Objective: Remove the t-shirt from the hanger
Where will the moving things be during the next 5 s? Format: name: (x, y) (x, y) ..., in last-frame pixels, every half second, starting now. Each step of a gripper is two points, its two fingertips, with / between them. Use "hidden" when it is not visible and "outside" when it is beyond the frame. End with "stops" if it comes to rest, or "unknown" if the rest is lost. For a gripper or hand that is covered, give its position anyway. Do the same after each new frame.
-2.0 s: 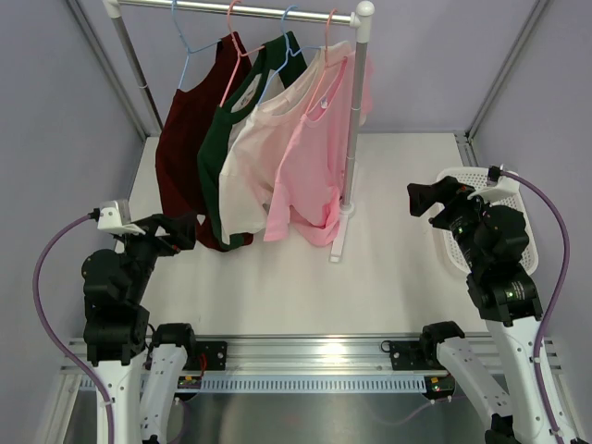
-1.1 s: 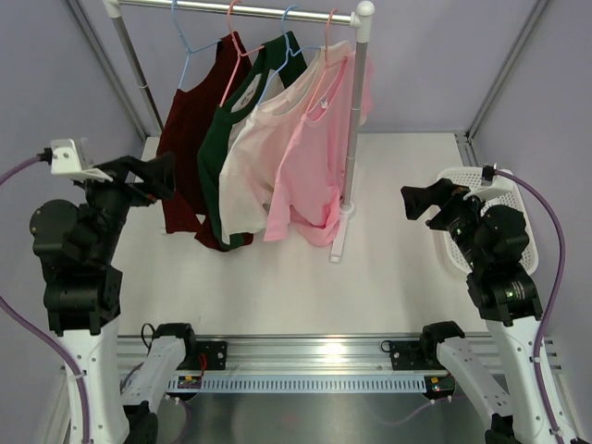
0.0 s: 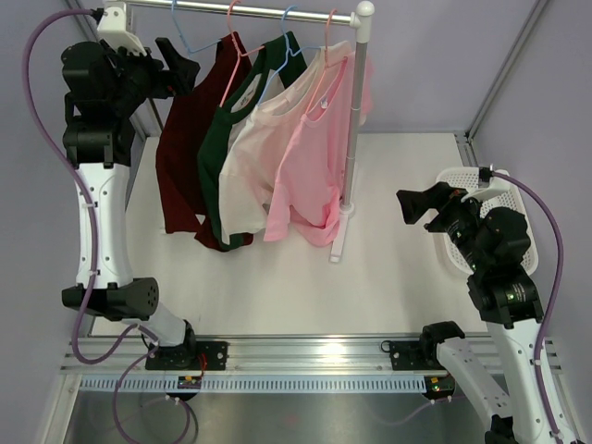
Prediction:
dark red t-shirt: (199, 148) (199, 148) (199, 148) (200, 147) (198, 145) (186, 148) (180, 188) (185, 211) (194, 229) (197, 238) (200, 239)
blue wire hanger: (194, 63) (194, 63) (194, 63) (189, 61) (182, 59) (153, 66) (123, 114) (127, 148) (131, 178) hidden hidden
robot's left gripper: (164, 63)/(198, 64) (170, 70)/(199, 69) (180, 68)/(197, 67) (186, 64)/(187, 64) (184, 58)/(184, 58) (149, 61)/(149, 61) (126, 122)/(126, 121) (133, 148)/(133, 148) (127, 170)/(127, 170) (130, 186)/(131, 186) (129, 190)/(129, 189)
robot's right gripper: (399, 191)/(429, 193) (399, 190)/(429, 193) (399, 190)/(429, 193) (397, 191)/(427, 194) (394, 191)/(423, 194) (392, 192)/(421, 194) (369, 192)/(392, 187) (348, 150)/(370, 140) (266, 196)/(283, 169) (229, 242)/(240, 211) (200, 260)/(212, 230)

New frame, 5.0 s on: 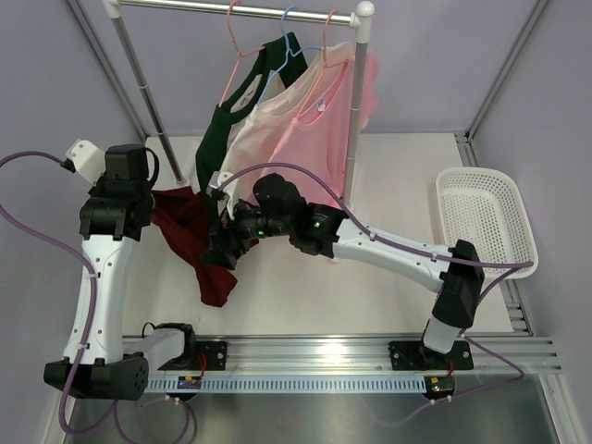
dark red t-shirt: (200, 239) (200, 239) (202, 243) (224, 258) (193, 235) (208, 251) (206, 242) (225, 248) (322, 261) (392, 188) (435, 153)
blue wire hanger: hidden hidden hidden (146, 196) (121, 182) (127, 181) (155, 212) (152, 202) (155, 142) (150, 95) (157, 77)
green and white t-shirt: (244, 139) (244, 139) (244, 139) (244, 139) (243, 139) (241, 139) (244, 139) (253, 135) (264, 140) (247, 139) (242, 139)
robot's left gripper: (129, 190)/(129, 189) (128, 189)/(128, 189) (123, 187)/(123, 187) (119, 183)/(119, 183) (116, 168)/(116, 168) (121, 163)/(121, 163) (157, 189)/(157, 189) (150, 183)/(150, 183) (156, 126)/(157, 126) (148, 83)/(148, 83) (165, 72)/(165, 72)
robot's right gripper: (201, 260)/(213, 229) (194, 246)/(195, 244) (211, 255)/(211, 255) (248, 271)/(248, 271) (231, 270)/(231, 270) (246, 277)/(246, 277) (213, 251)/(213, 251) (256, 258)/(256, 258) (339, 150)/(339, 150) (430, 76)/(430, 76) (492, 31)/(492, 31)

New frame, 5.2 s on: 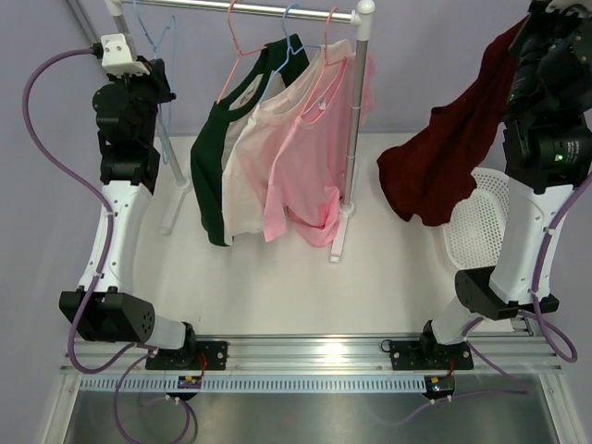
dark red t-shirt: (451, 141) (480, 188) (480, 214) (470, 223) stops
blue wire hanger: (160, 70) (157, 64) (165, 64) (173, 67) (174, 67) (176, 66) (170, 69) (165, 67) (165, 63) (170, 65) (172, 66)
robot's left gripper: (160, 60)/(160, 60) (154, 46)/(155, 46) (166, 43)/(166, 43) (166, 44)/(168, 43) (148, 44)/(162, 42) (123, 44)/(140, 41) (192, 19)/(210, 24) (227, 48)/(241, 54) (231, 53)/(241, 57) (239, 61)/(239, 61) (238, 60)/(238, 60)
robot's right gripper: outside outside (568, 88)/(568, 88) (530, 101)/(561, 117) (522, 91)/(562, 112) (509, 84)/(551, 101) (464, 86)/(504, 95) (456, 86)/(496, 94) (454, 88)/(494, 94) (452, 92)/(492, 98) (448, 92)/(488, 98)

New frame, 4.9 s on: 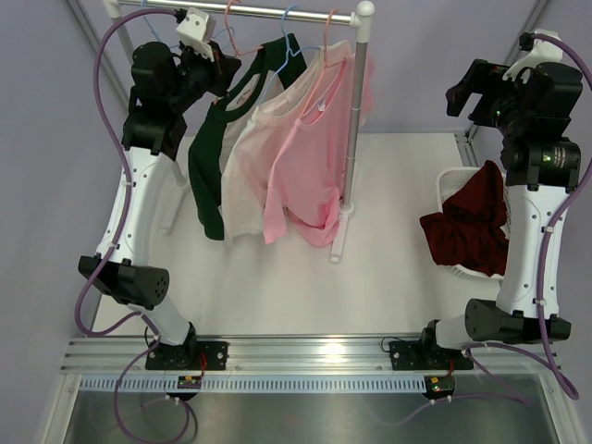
green and white t-shirt: (239, 137) (226, 130) (215, 151) (209, 188) (206, 233) (215, 244) (214, 240) (211, 239) (205, 244) (218, 244) (223, 248)
pink wire hanger: (240, 67) (220, 56) (186, 74) (183, 125) (176, 176) (172, 192) (159, 190) (152, 189) stops
robot's left gripper: (239, 60)/(239, 60) (215, 45)/(215, 45) (183, 69)/(183, 69) (184, 121)/(184, 121) (172, 175)/(172, 175) (164, 185)/(164, 185) (149, 183)/(149, 183) (146, 181)/(146, 181) (151, 180)/(151, 180) (136, 180)/(136, 180) (132, 168)/(132, 168)
robot's right gripper: (449, 92)/(489, 98) (441, 93)/(481, 98) (398, 107)/(435, 104) (344, 162)/(374, 143) (297, 216)/(318, 189) (240, 253)/(254, 224) (205, 267)/(215, 235) (203, 255)/(206, 248) (217, 246)/(217, 245) (259, 248)/(259, 248) (252, 264)/(253, 263)

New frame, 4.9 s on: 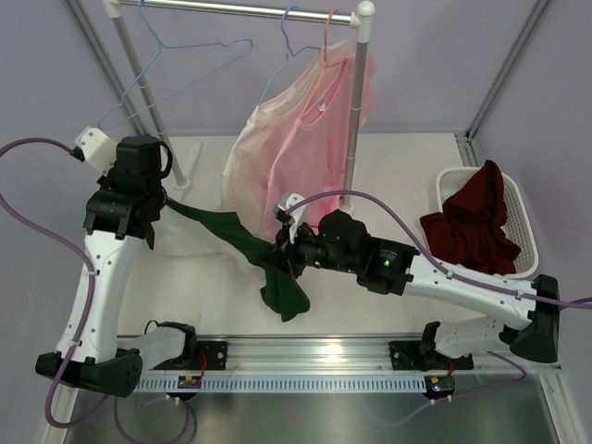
green and white t-shirt: (224, 248) (220, 248) (207, 248) (226, 247) (258, 255) (356, 232) (400, 130) (477, 150) (493, 206) (478, 211) (474, 214)
pink wire hanger: (152, 189) (161, 183) (159, 185) (161, 199) (160, 193) (171, 143) (169, 111) (184, 97) (191, 89) (189, 80) (190, 74)
robot's left gripper: (137, 176)/(137, 176) (139, 161)/(139, 161) (153, 160)/(153, 160) (168, 194)/(168, 194) (162, 170)/(162, 170) (177, 117)/(177, 117) (171, 87)/(171, 87) (187, 75)/(187, 75) (194, 68)/(194, 68) (191, 56)/(191, 56) (192, 44)/(192, 44)
robot's right gripper: (261, 257)/(261, 256) (243, 273)/(243, 272) (219, 264)/(220, 263) (219, 255)/(219, 255) (283, 236)/(283, 236) (359, 114)/(360, 113) (442, 49)/(443, 49) outside (566, 94)/(567, 94) (515, 140)/(515, 141) (506, 151)/(507, 152)

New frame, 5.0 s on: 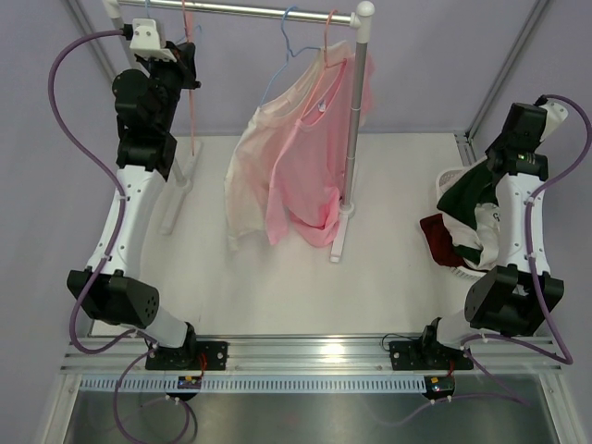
cream t-shirt: (278, 141) (278, 141) (278, 141) (278, 141) (278, 141) (277, 141) (272, 139) (261, 133) (252, 128) (237, 167) (227, 210)
blue wire hanger: (290, 65) (290, 65) (290, 65) (290, 65) (290, 65) (290, 65) (290, 65) (286, 62) (273, 54) (241, 88) (224, 137)
robot's left gripper: (191, 44)/(191, 44) (168, 37)/(188, 37) (139, 27)/(167, 25) (154, 19)/(190, 35) (234, 60)/(255, 78) (253, 69)/(269, 88) (270, 80)/(272, 83) (269, 67)/(269, 67) (250, 58)/(250, 59) (219, 86)/(219, 86) (205, 152)/(205, 152)
robot's right gripper: (502, 151)/(509, 155) (505, 134)/(537, 158) (502, 121)/(537, 145) (485, 118)/(520, 139) (481, 115)/(517, 134) (479, 116)/(515, 135) (478, 117)/(515, 135) (475, 117)/(511, 134) (467, 117)/(504, 133) (440, 118)/(477, 129) (371, 143)/(403, 137)

